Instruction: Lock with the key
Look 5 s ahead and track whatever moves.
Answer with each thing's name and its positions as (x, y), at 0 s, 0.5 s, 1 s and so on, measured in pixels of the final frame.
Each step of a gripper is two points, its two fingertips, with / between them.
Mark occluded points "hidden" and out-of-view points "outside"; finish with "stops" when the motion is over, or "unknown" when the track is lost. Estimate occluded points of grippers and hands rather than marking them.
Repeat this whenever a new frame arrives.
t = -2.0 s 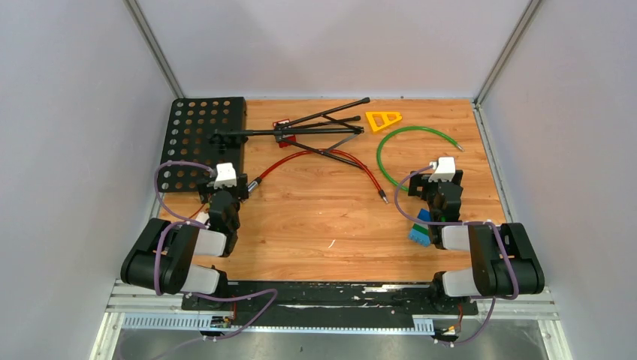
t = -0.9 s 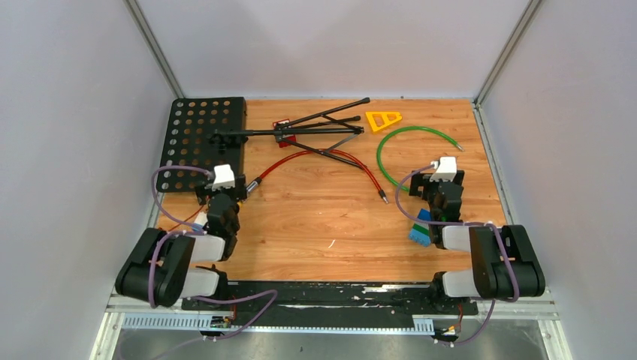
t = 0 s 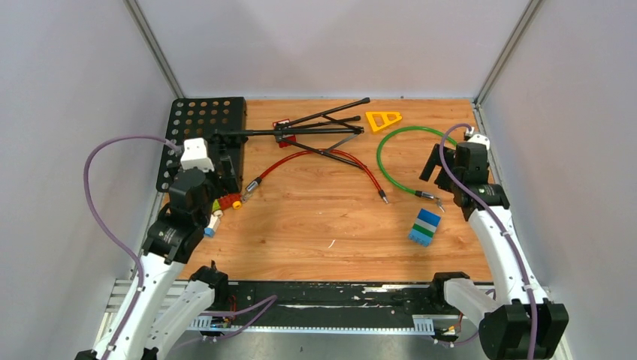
red cable lock with keys: (320, 153) (320, 153) (320, 153) (320, 153) (322, 154) (333, 156) (342, 159) (345, 168) (341, 185) (344, 202) (344, 202)
robot's left gripper: (199, 174)/(231, 170) (211, 189)/(241, 188) (216, 192)/(246, 192) (222, 194)/(251, 195) (217, 193)/(247, 194) (217, 193)/(247, 194) (217, 194)/(247, 195) (217, 193)/(246, 194) (222, 188)/(251, 190) (258, 179)/(281, 191) (246, 181)/(272, 192)
robot's right gripper: (426, 171)/(456, 183) (416, 183)/(445, 193) (389, 197)/(409, 204) (378, 199)/(394, 203) (373, 189)/(387, 191) (382, 189)/(386, 189) (398, 211)/(402, 211) (387, 233)/(391, 233) (390, 229)/(394, 228) (402, 207)/(403, 207) (377, 254)/(393, 254)

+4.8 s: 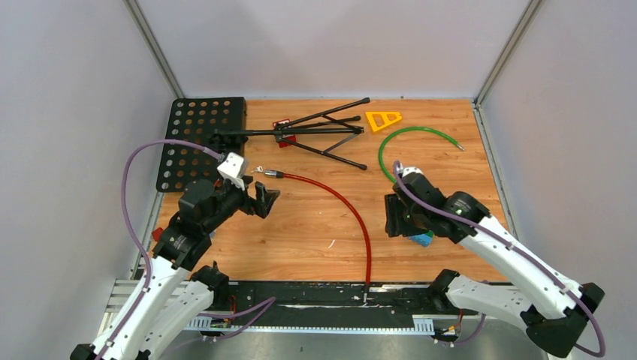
red cable lock with keys: (344, 202) (344, 202) (344, 198) (344, 184) (344, 172) (342, 181) (341, 189) (342, 189) (343, 190) (349, 191) (355, 192)
robot's left gripper: (254, 179)/(278, 191) (236, 183)/(264, 192) (234, 183)/(262, 191) (235, 183)/(263, 191) (233, 183)/(261, 191) (279, 170)/(297, 194) (342, 177)/(346, 209) (371, 199)/(370, 215) (364, 192)/(364, 194) (354, 193)/(355, 197) (333, 173)/(345, 204)
robot's right gripper: (388, 231)/(403, 229) (361, 272)/(377, 272) (363, 273)/(370, 274) (372, 264)/(375, 264) (381, 221)/(384, 221) (391, 210)/(393, 209) (383, 221)/(385, 220) (380, 225)/(382, 224) (371, 228)/(388, 218) (366, 229)/(378, 221) (384, 211)/(397, 203)

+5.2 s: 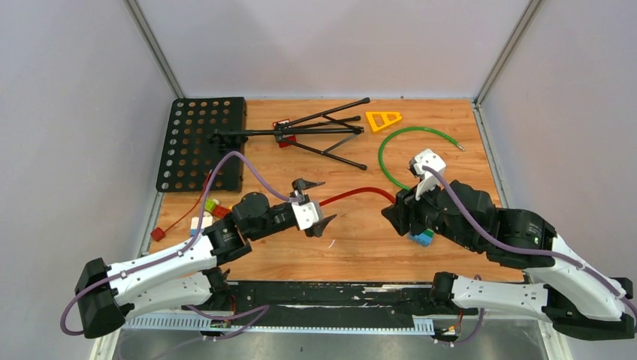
red cable lock with keys: (356, 192) (347, 176) (335, 178) (364, 212) (389, 227) (389, 227) (389, 227) (389, 229) (391, 208) stops
robot's left gripper: (325, 186)/(336, 215) (306, 205)/(316, 228) (281, 193)/(299, 214) (301, 211)/(313, 233) (300, 219)/(314, 237) (307, 245)/(323, 260) (323, 249)/(336, 261) (336, 255)/(336, 255) (333, 227)/(333, 227) (329, 232)/(329, 232) (331, 238)/(331, 238)
robot's right gripper: (384, 211)/(396, 202) (373, 199)/(383, 186) (370, 180)/(380, 163) (376, 162)/(377, 161) (370, 204)/(373, 202) (373, 226)/(383, 223) (377, 234)/(387, 231) (379, 232)/(390, 231) (366, 238)/(379, 238) (348, 221)/(358, 230) (346, 213)/(347, 214)

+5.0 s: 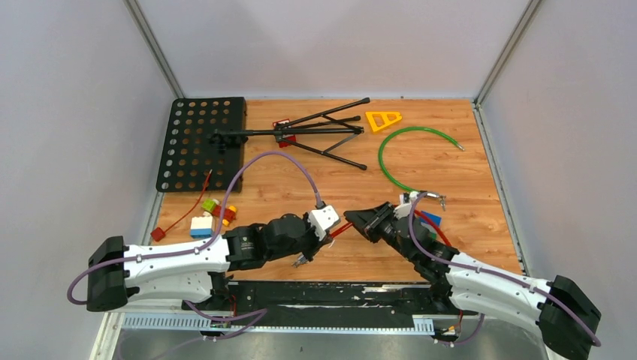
red cable lock with keys: (394, 209) (384, 185) (384, 184) (385, 183) (392, 181) (398, 178) stops
robot's left gripper: (331, 238)/(331, 238) (324, 218)/(336, 240) (324, 217)/(337, 235) (330, 220)/(341, 239) (311, 208)/(327, 235) (327, 222)/(339, 252) (333, 211)/(349, 239) (328, 206)/(344, 234) (317, 199)/(335, 227) (309, 199)/(325, 229) (303, 193)/(321, 224)
robot's right gripper: (346, 214)/(347, 215) (344, 189)/(346, 190) (342, 198)/(344, 199) (347, 200)/(350, 201) (364, 192)/(366, 193) (366, 181)/(368, 182) stops

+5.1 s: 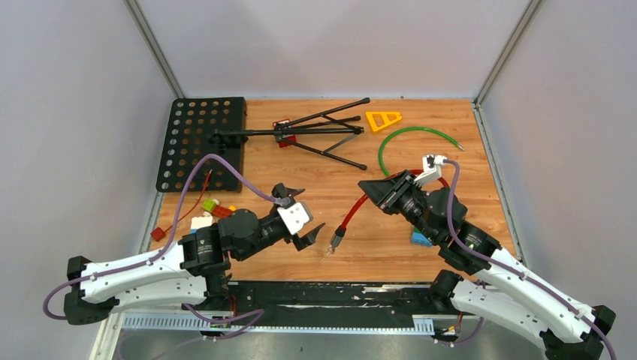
robot's left gripper: (306, 193)/(324, 223) (336, 213)/(347, 246) (331, 215)/(345, 244) (320, 205)/(338, 231) (305, 202)/(324, 229) (304, 201)/(321, 230) (336, 207)/(349, 239) (337, 222)/(346, 253) (343, 235)/(349, 264) (341, 238)/(346, 268) (335, 236)/(341, 266)

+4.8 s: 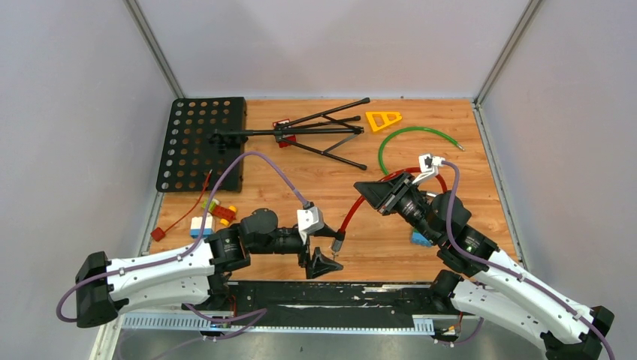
red cable lock with keys: (394, 174) (394, 174) (394, 174) (394, 174) (394, 174) (394, 174) (386, 178) (365, 169) (343, 155) (327, 147) (325, 142)
blue and green brick stack: (425, 228) (425, 228) (425, 228) (425, 228) (425, 228) (425, 228) (425, 228) (403, 223) (386, 218) (375, 214) (375, 214)
robot's left gripper: (337, 237)/(342, 267) (329, 228)/(339, 256) (334, 223)/(347, 250) (347, 194)/(361, 222) (349, 200)/(362, 222) (355, 211)/(356, 213) (352, 208)/(352, 208) (326, 192)/(328, 193) (296, 169)/(297, 171) (279, 167)/(280, 169) (276, 168)/(278, 170)
robot's right gripper: (356, 183)/(358, 184) (356, 183)/(358, 184) (356, 183)/(358, 184) (357, 183)/(359, 183) (357, 182)/(359, 183) (358, 181)/(360, 182) (357, 182)/(362, 183) (364, 186)/(376, 185) (379, 182)/(399, 172) (370, 185)/(388, 174) (369, 177)/(372, 175)

